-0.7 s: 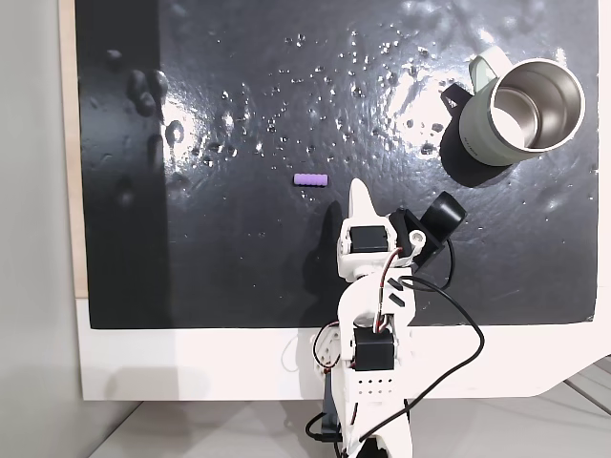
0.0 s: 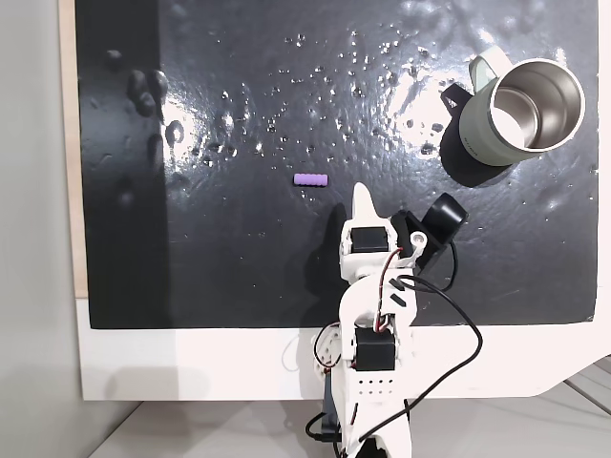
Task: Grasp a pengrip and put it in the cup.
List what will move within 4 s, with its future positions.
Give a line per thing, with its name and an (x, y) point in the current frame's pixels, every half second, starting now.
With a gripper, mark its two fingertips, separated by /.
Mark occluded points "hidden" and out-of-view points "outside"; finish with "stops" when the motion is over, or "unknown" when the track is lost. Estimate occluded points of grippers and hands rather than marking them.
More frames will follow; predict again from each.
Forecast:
purple pen grip: (310, 179) (310, 179) (310, 179) hidden hidden hidden hidden hidden (497, 118)
white robot gripper: (359, 183)/(360, 189) (342, 182)/(343, 189) (328, 180)/(331, 190) (320, 175)/(324, 191) (312, 171)/(318, 193) (311, 170)/(315, 188) (316, 165)/(319, 178) (372, 143)/(373, 157) (504, 114)/(497, 127)

